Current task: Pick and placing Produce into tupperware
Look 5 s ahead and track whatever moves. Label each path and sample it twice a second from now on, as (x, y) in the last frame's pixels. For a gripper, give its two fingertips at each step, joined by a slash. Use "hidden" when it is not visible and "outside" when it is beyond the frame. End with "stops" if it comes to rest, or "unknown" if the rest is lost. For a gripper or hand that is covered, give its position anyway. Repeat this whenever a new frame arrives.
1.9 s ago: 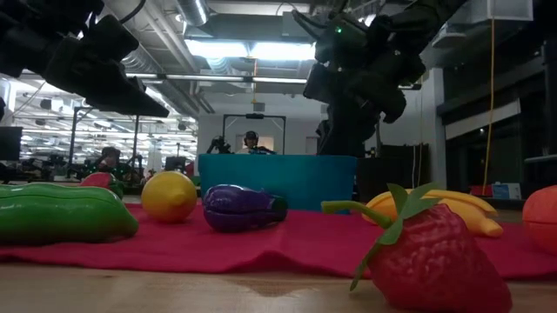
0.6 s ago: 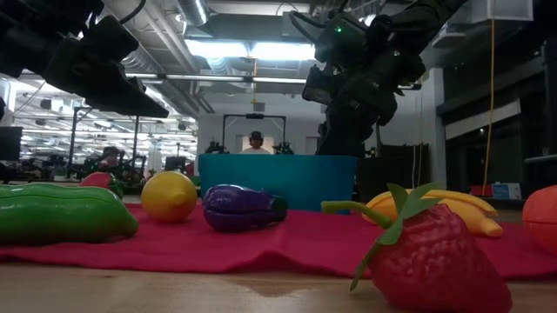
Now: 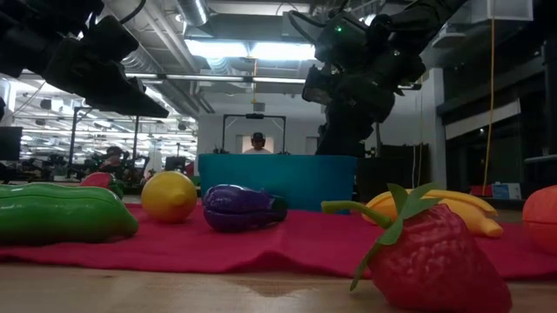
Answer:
robot's left gripper: (167, 115)/(161, 112) (167, 115)/(161, 112) (168, 114)/(163, 110) (172, 118)/(163, 110) (170, 121)/(166, 104) (169, 128)/(177, 115) (183, 137)/(197, 129) (166, 157)/(179, 150) (160, 168)/(175, 161) (157, 189)/(173, 188) (163, 196)/(178, 196)
robot's right gripper: (313, 170)/(310, 176) (311, 164)/(307, 169) (313, 108)/(307, 115) (330, 111)/(324, 119) (359, 86)/(352, 95) (363, 85)/(356, 94) (368, 102)/(361, 110) stops

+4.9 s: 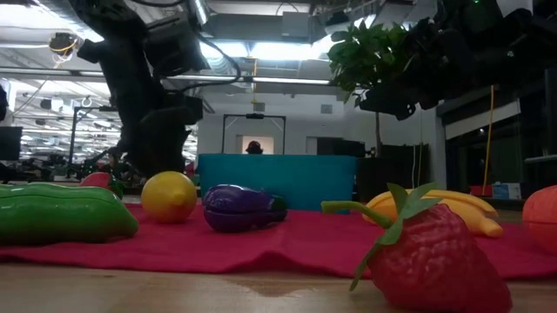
green toy bell pepper: hidden hidden hidden hidden hidden hidden hidden hidden (186, 123) (171, 93) (152, 71)
robot's left gripper: (164, 191)/(180, 190) (159, 203)/(174, 205) (167, 198)/(181, 200) (175, 195)/(188, 198) (168, 198)/(178, 201) (166, 200)/(176, 202) (165, 200)/(172, 202) (165, 195)/(170, 197) (187, 133)/(190, 131) (175, 100)/(177, 92) (175, 80)/(163, 63)

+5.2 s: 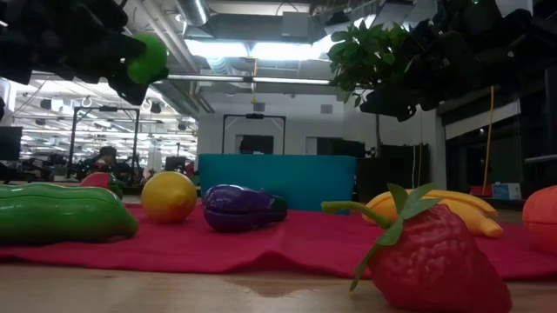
green toy bell pepper: (145, 58) (153, 65) (160, 72) (183, 87) (212, 84) (224, 93) (232, 105) (239, 107) (244, 135) (245, 153) hidden
robot's left gripper: (166, 71)/(146, 51) (176, 80)/(164, 65) (178, 86)/(170, 72) (195, 99)/(191, 88) (229, 93)/(223, 82) (244, 106)/(239, 96) (241, 120)/(234, 111) (248, 121)/(241, 112) (252, 148)/(246, 140) (250, 170)/(243, 163) (252, 173)/(244, 165)

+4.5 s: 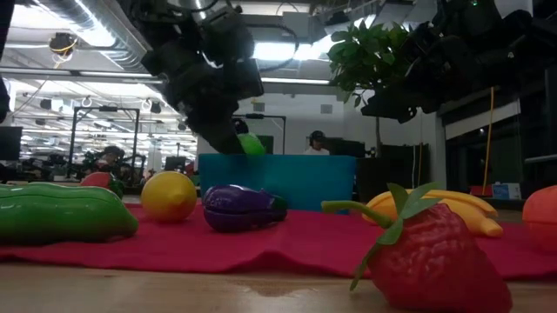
robot's left gripper: (250, 170)/(243, 163) (252, 173)/(244, 165) (274, 121)/(264, 110) (235, 75)/(222, 62) (189, 81)/(174, 68) (183, 84)/(166, 71) (173, 76)/(150, 61) (170, 80)/(145, 66) (169, 84)/(143, 71) stops
robot's right gripper: (369, 106)/(362, 114) (369, 106)/(362, 114) (370, 109)/(363, 117) (369, 104)/(362, 112) (380, 79)/(372, 91) (412, 45)/(400, 67) (435, 124)/(427, 137) (426, 166)/(423, 171) (419, 180)/(418, 182) (416, 210)/(415, 206) (423, 225)/(420, 219)

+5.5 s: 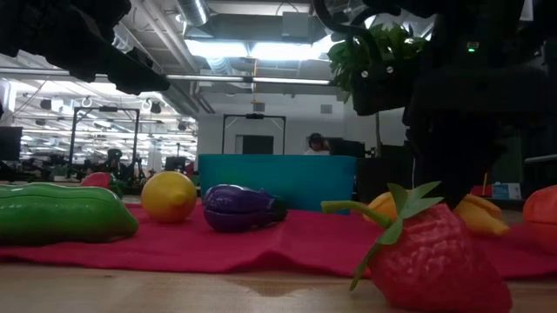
yellow toy banana bunch: (437, 213) (437, 210) (434, 176) (416, 130) (413, 92) (413, 76) (413, 70) (413, 61) (404, 59) (368, 65) (322, 74)
robot's left gripper: (168, 86)/(142, 73) (168, 86)/(142, 73) (168, 86)/(142, 74) (166, 89)/(141, 77) (166, 90)/(140, 78) (165, 92)/(139, 79) (167, 89)/(142, 75) (169, 84)/(144, 70) (179, 75)/(158, 62) (164, 84)/(141, 70) (159, 91)/(134, 78)
robot's right gripper: (425, 238)/(423, 230) (429, 238)/(427, 232) (425, 198)/(421, 194) (410, 149)/(412, 145) (403, 77)/(406, 79) (407, 101)/(406, 108) (427, 52)/(415, 64) (427, 42)/(415, 55) (402, 63)/(397, 72) (368, 63)/(366, 70) (312, 84)/(312, 90)

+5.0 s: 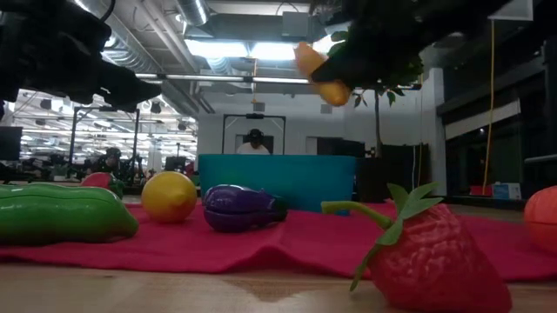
yellow toy banana bunch: (322, 74) (279, 116) (258, 132) (256, 149) hidden hidden hidden hidden hidden hidden hidden
robot's left gripper: (159, 91)/(134, 78) (157, 99)/(131, 88) (153, 114)/(126, 104) (152, 115)/(125, 105) (152, 115)/(125, 105) (152, 116)/(125, 106) (152, 118)/(127, 105) (151, 119)/(127, 104) (144, 121)/(115, 106) (147, 110)/(118, 95) (128, 125)/(103, 113)
robot's right gripper: (312, 84)/(312, 90) (274, 125)/(275, 129) (255, 142)/(255, 144) (255, 162)/(256, 162) (254, 182)/(256, 180) (244, 170)/(249, 168) (243, 143)/(250, 145) (225, 114)/(233, 120) (237, 79)/(245, 91) (312, 74)/(309, 90) (319, 58)/(316, 74)

